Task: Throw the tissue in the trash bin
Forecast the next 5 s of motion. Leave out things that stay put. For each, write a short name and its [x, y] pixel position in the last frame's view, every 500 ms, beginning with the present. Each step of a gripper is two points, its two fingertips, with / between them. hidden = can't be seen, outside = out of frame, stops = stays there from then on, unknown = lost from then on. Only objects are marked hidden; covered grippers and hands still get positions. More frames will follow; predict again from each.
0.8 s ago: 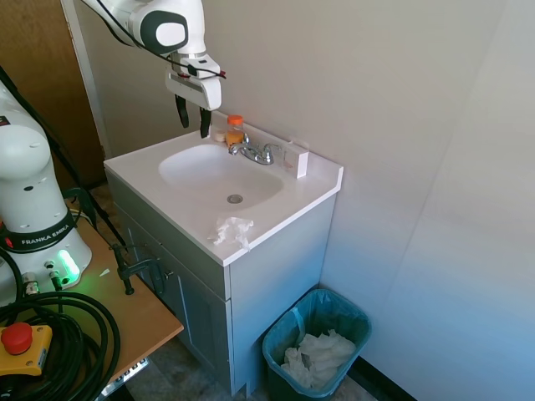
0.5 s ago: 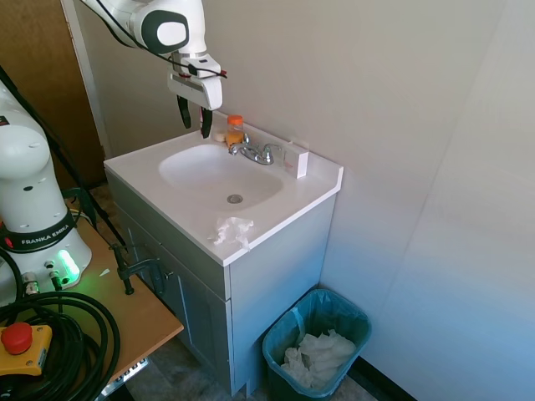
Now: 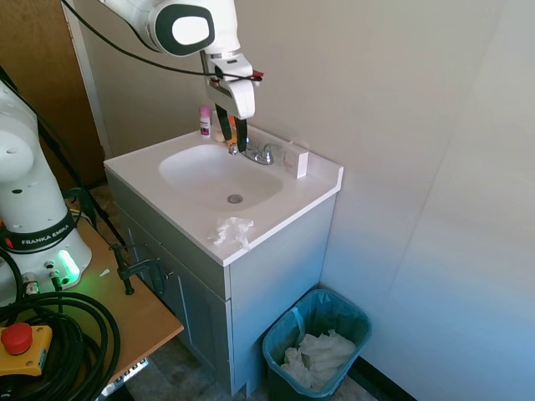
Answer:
crumpled white tissue: [233, 231] [233, 231] [233, 231] [233, 231] [231, 232] [241, 216] [255, 195] [281, 205] [310, 228] [337, 253] [319, 321]
robot gripper with black fingers: [228, 140]/[242, 151] [226, 174]/[239, 190] [224, 209]/[236, 229] [228, 219]/[238, 238] [230, 225]/[235, 234] [243, 211]/[246, 215] [260, 189]/[262, 192] [286, 200]/[287, 202] [314, 223]/[316, 226] [340, 243]/[342, 246] [335, 211]/[341, 226]

